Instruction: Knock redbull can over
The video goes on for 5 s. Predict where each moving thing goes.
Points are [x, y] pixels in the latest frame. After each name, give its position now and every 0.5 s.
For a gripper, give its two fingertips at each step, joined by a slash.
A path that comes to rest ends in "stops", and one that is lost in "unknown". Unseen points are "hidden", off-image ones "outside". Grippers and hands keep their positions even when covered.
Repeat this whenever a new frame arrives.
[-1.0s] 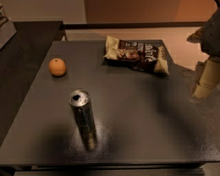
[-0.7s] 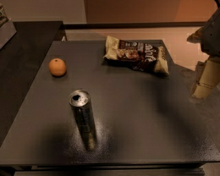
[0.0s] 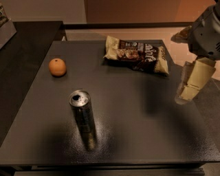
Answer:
Red Bull can: [82, 111] [82, 111] [82, 111] [82, 111] [82, 111] [82, 111] [82, 111] [82, 111] [81, 112] [83, 108] [90, 99]
robot gripper: [180, 102]/[172, 40] [156, 106]/[146, 44] [133, 113]/[121, 51] [117, 122]/[104, 59] [105, 131]/[90, 68] [99, 137]/[84, 72] [93, 142]/[79, 75] [86, 133]/[77, 85] [79, 121]/[76, 93] [80, 117]/[78, 90] [87, 106]/[84, 82]

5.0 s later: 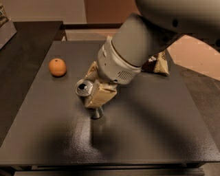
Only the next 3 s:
Red Bull can: [90, 99] [104, 92] [120, 85] [125, 84] [125, 89] [123, 92] [119, 93]
robot gripper: [87, 106]/[84, 82] [103, 99]/[99, 77] [119, 92]/[116, 73] [125, 92]/[121, 73] [125, 98]/[122, 78] [122, 101]/[119, 81] [118, 103]/[116, 83]

